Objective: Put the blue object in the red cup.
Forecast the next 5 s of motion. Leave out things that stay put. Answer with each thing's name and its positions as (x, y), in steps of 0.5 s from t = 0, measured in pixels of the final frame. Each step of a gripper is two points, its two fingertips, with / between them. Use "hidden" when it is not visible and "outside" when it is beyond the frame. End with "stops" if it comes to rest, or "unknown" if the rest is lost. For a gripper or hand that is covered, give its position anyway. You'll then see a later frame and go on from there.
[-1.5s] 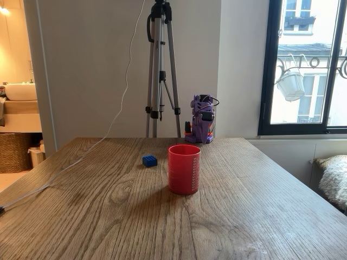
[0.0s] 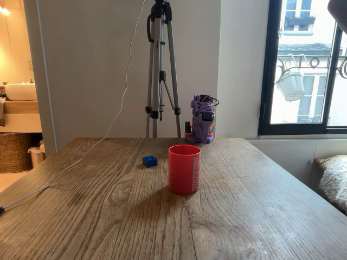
blue toy brick: (150, 161) (150, 161) (150, 161) (150, 161) (150, 161) (150, 161) (150, 161) (150, 161) (150, 161) (148, 157) (146, 148)
purple robot gripper: (204, 142)/(204, 144) (204, 142)/(204, 144) (203, 141)/(204, 142) (203, 139)/(203, 141) (190, 142)/(191, 144) (168, 148)/(170, 150) (154, 149)/(165, 153) (141, 147)/(162, 154) (133, 151)/(160, 158) (132, 153)/(156, 158) (133, 146)/(151, 151)

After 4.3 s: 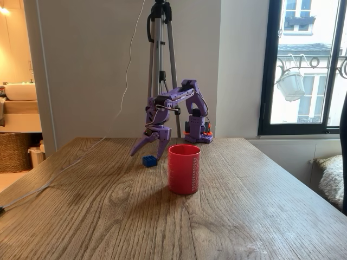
blue toy brick: (150, 161) (147, 152) (144, 143) (155, 137) (176, 133) (188, 131) hidden hidden hidden hidden hidden
purple robot gripper: (131, 155)/(158, 160) (133, 149)/(153, 153) (134, 142)/(148, 146) (148, 137)/(158, 142) (170, 131)/(178, 139) (186, 123)/(192, 131) (195, 111)/(200, 117) (204, 99)/(207, 103) (208, 101)/(210, 104) (206, 121)/(206, 123) (207, 124)/(208, 126)

